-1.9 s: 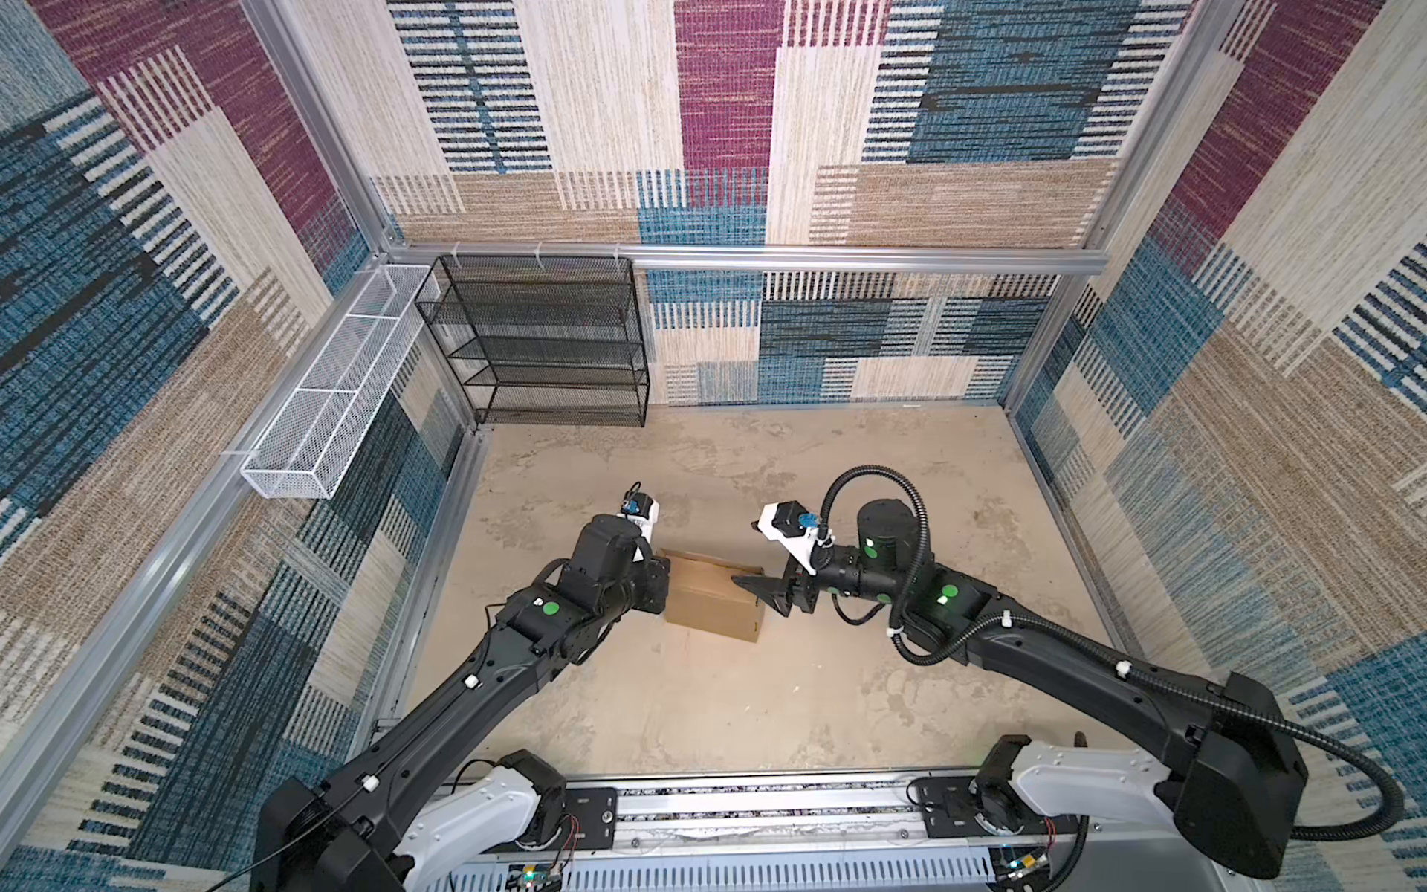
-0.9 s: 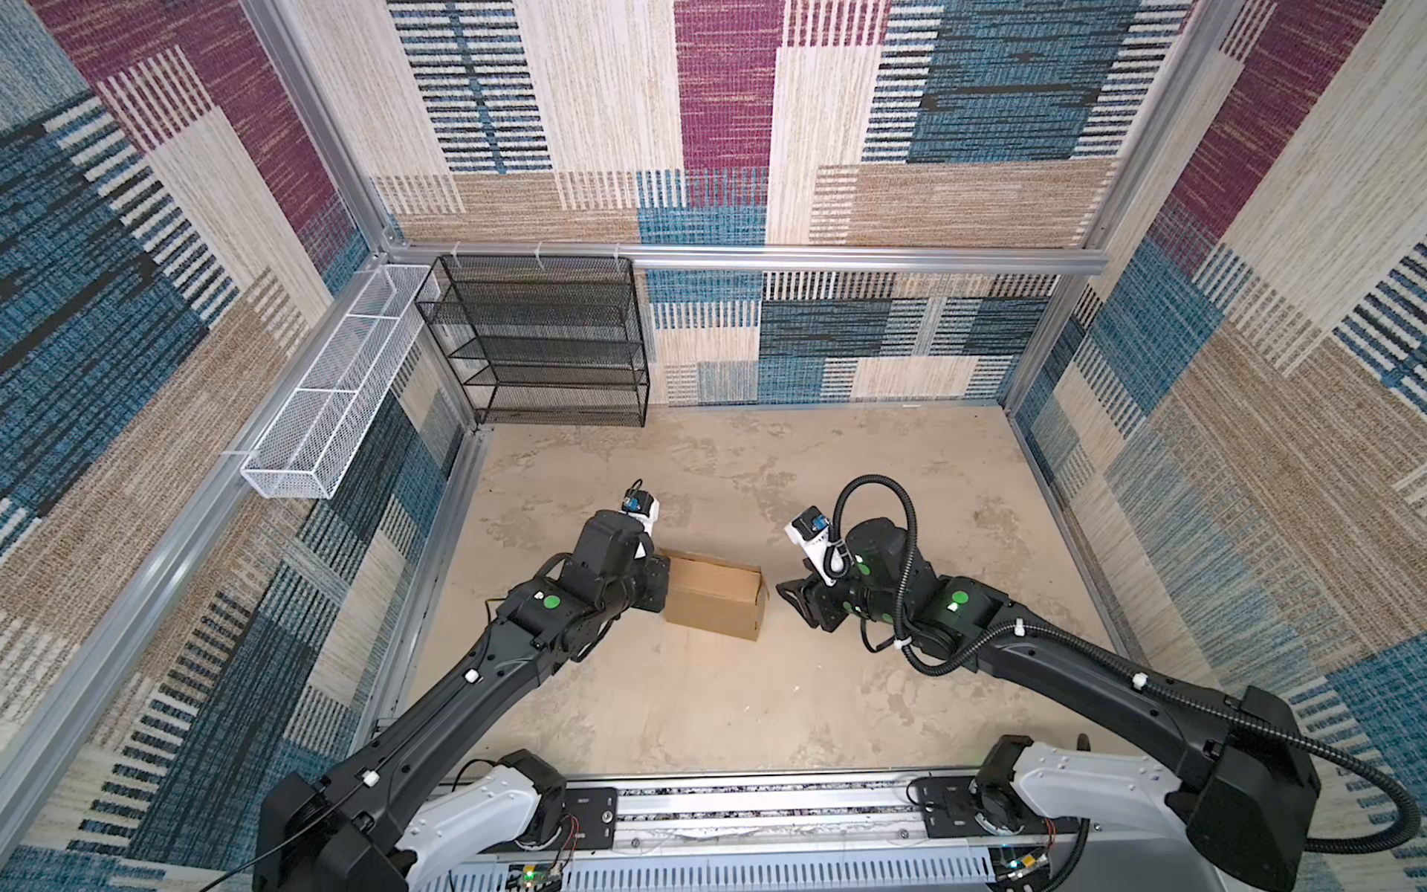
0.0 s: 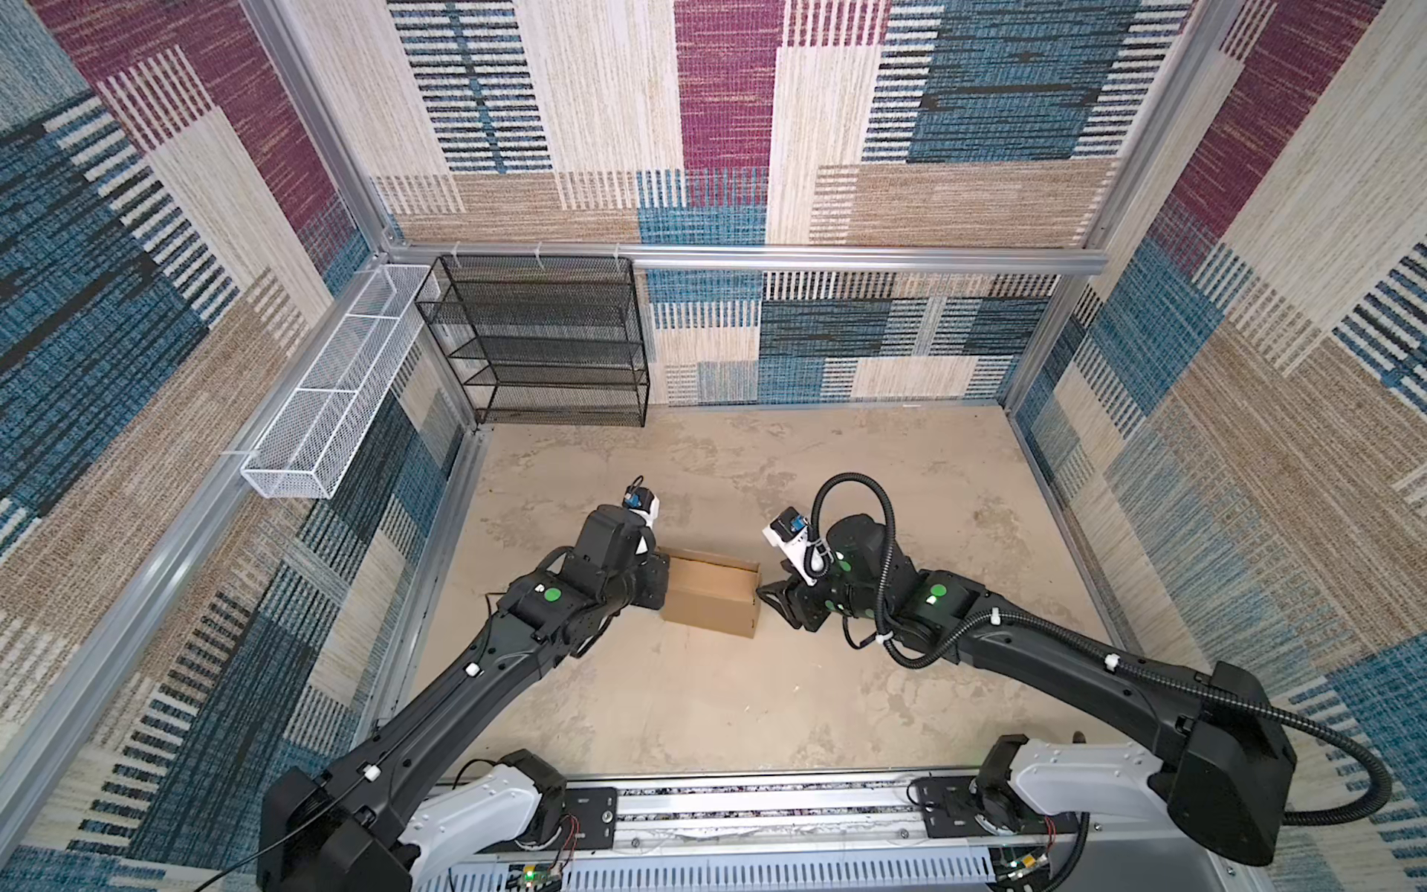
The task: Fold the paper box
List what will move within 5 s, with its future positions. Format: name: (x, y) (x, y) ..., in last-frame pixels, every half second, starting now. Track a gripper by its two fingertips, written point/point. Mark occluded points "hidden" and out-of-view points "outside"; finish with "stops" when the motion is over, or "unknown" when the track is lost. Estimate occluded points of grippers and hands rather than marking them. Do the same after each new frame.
robot's right gripper: (758, 593)/(781, 567) (757, 592)/(779, 567) (755, 592)/(777, 567) (759, 593)/(781, 569) (765, 583)/(788, 560) (749, 610)/(781, 558) (736, 601)/(760, 543) (728, 597)/(744, 544) (724, 592)/(735, 556) stops

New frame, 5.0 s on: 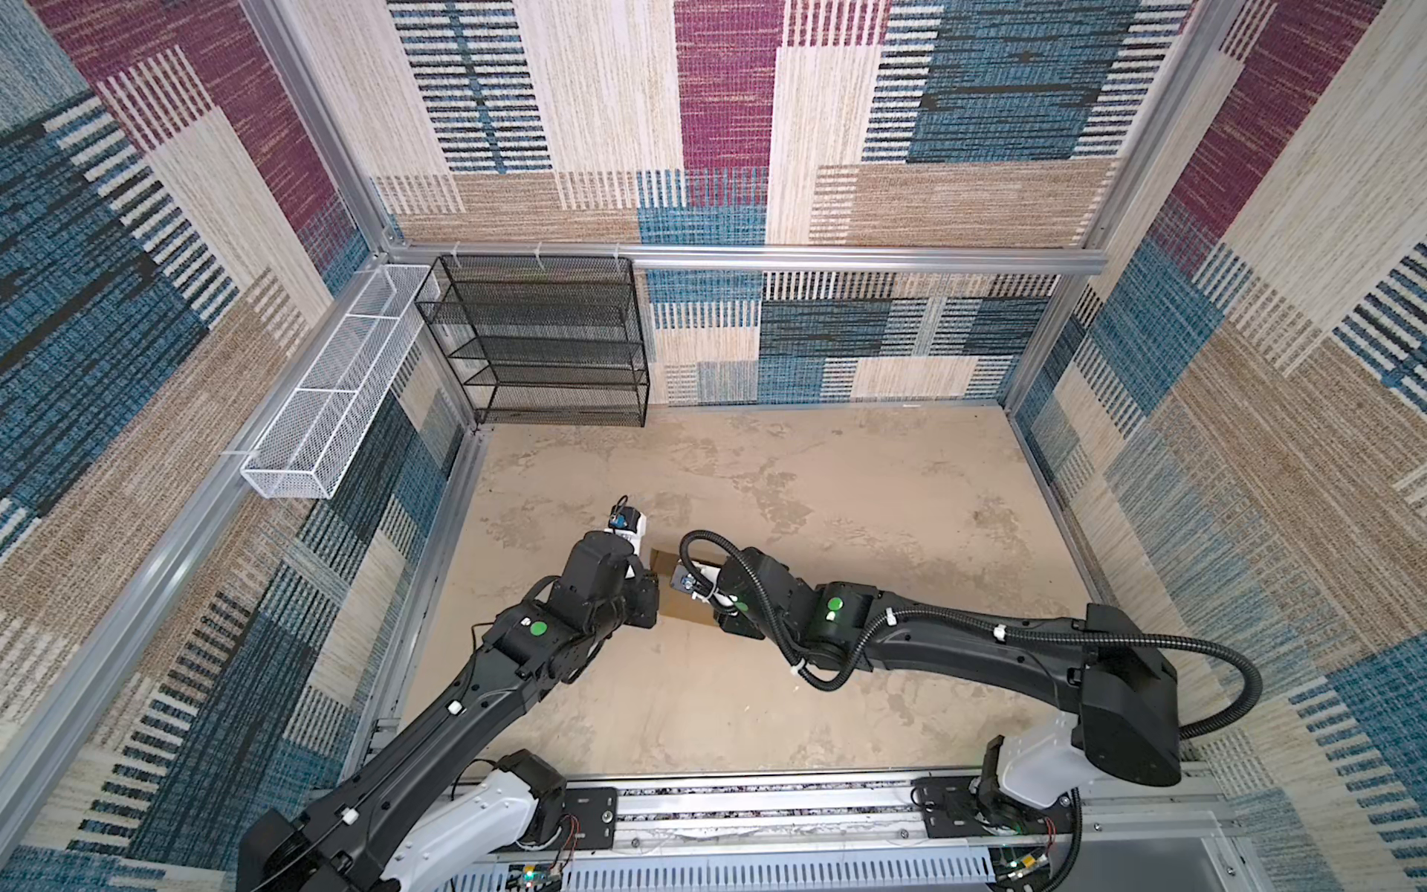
robot's left gripper: (641, 575)/(656, 577) (608, 579)/(639, 581) (603, 559)/(654, 551) (636, 541)/(670, 529) (644, 556)/(672, 545) stops
robot's right gripper: (721, 590)/(732, 558) (719, 587)/(730, 557) (717, 586)/(727, 557) (717, 586)/(727, 558) (716, 588)/(726, 560) (710, 587)/(729, 541) (725, 544)/(765, 504) (755, 541)/(793, 533) (764, 552)/(788, 557) (755, 570)/(773, 578) (747, 566)/(765, 578)

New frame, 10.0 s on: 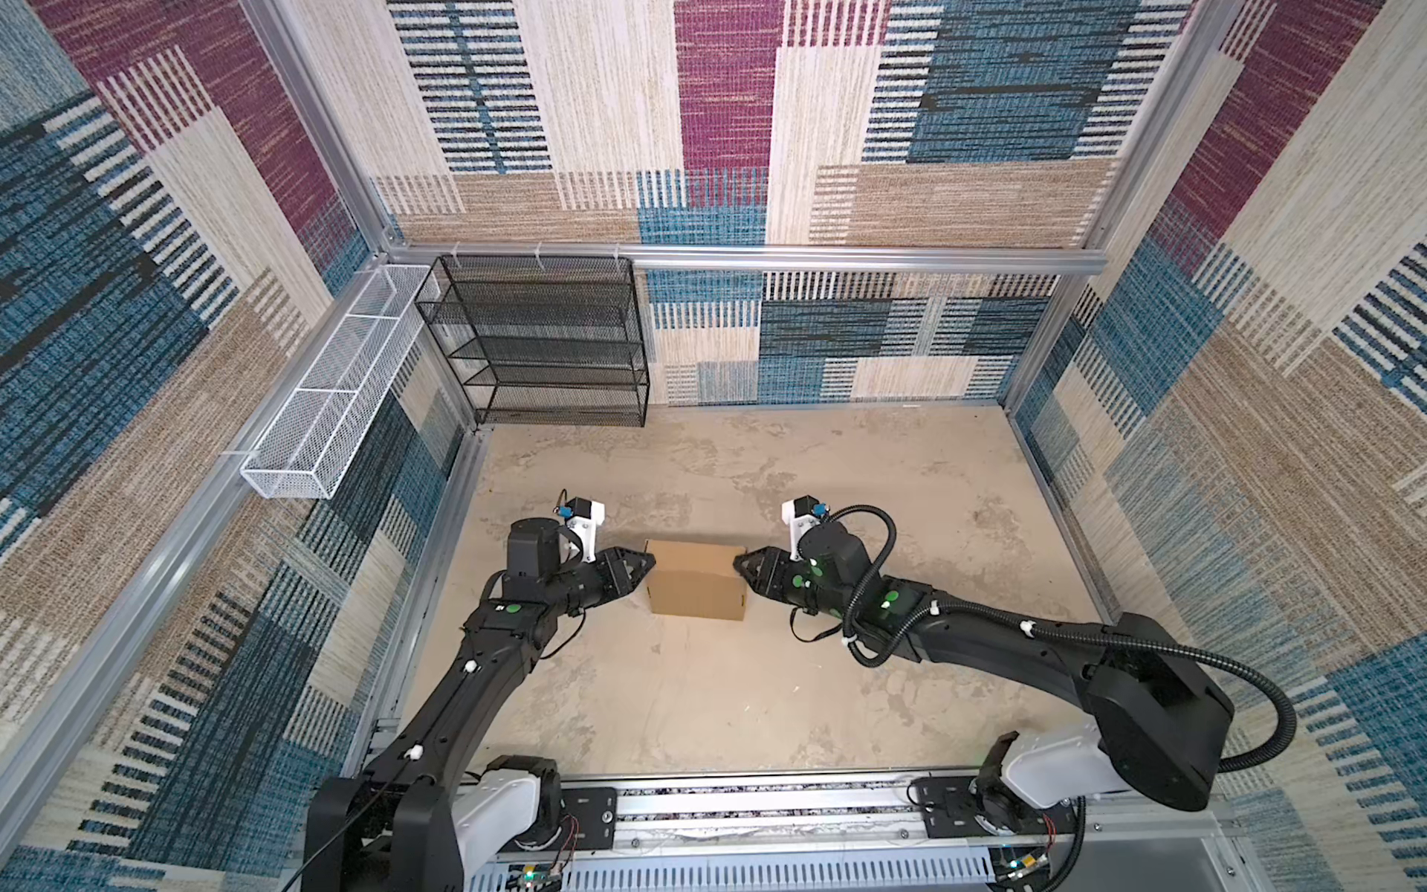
brown cardboard box: (698, 580) (696, 581) (693, 581) (691, 583) (690, 588) (689, 593) (692, 604) stops
robot's left gripper: (643, 566)/(655, 561) (635, 566)/(654, 557) (633, 561)/(649, 555) (639, 571)/(651, 565) (639, 585)/(649, 581) (639, 600)/(647, 595) (635, 622)/(647, 616) (632, 626)/(647, 616) (611, 607)/(651, 583) (563, 589)/(613, 565) (514, 583)/(571, 561)
robot's right gripper: (735, 564)/(748, 568) (727, 561)/(751, 565) (727, 561)/(750, 565) (724, 564)/(742, 567) (725, 575)/(742, 576) (725, 588)/(743, 590) (727, 623)/(748, 623) (728, 610)/(754, 610) (744, 572)/(790, 578) (795, 537)/(842, 546) (869, 520)/(921, 533)

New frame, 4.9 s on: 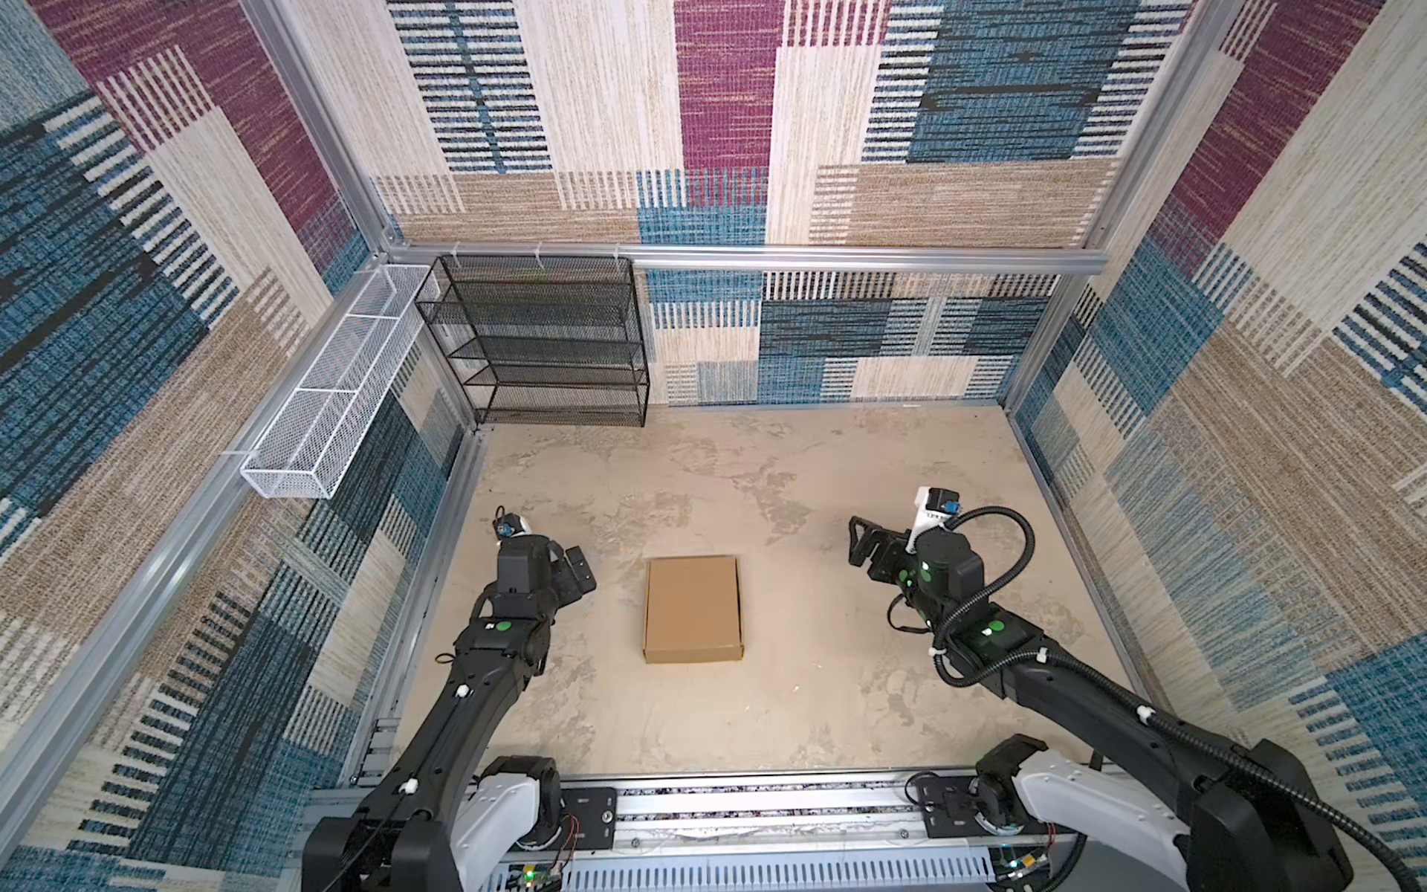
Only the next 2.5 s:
robot's left gripper: (521, 582)/(576, 558) (507, 569)/(564, 552) (513, 551)/(569, 539) (525, 539)/(580, 531) stops
robot's right gripper: (855, 520)/(906, 533) (905, 510)/(964, 524) (928, 516)/(991, 530) (929, 530)/(991, 540) (927, 519)/(988, 524) (925, 517)/(984, 521)

